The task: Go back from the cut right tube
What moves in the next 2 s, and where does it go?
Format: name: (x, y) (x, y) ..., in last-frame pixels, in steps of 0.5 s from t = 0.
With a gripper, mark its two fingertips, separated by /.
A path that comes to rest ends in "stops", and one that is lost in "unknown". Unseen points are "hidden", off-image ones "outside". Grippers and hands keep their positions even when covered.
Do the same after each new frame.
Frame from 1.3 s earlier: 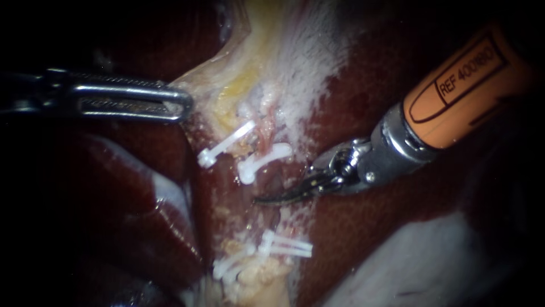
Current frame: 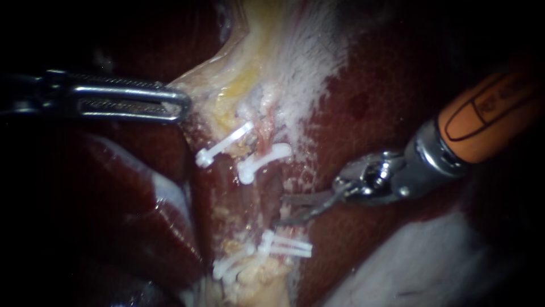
gallbladder neck with white clips: (238, 96) (239, 96) (240, 97) (247, 100) (257, 105)
left gripper: (188, 100)/(186, 112) (189, 100)/(188, 113) (190, 101)/(189, 113) (202, 107)/(201, 120) (221, 127)/(220, 139)
right gripper: (280, 200)/(276, 224) (305, 176)/(306, 212) (330, 152)/(336, 200) (337, 150)/(344, 200) (337, 153)/(344, 201)

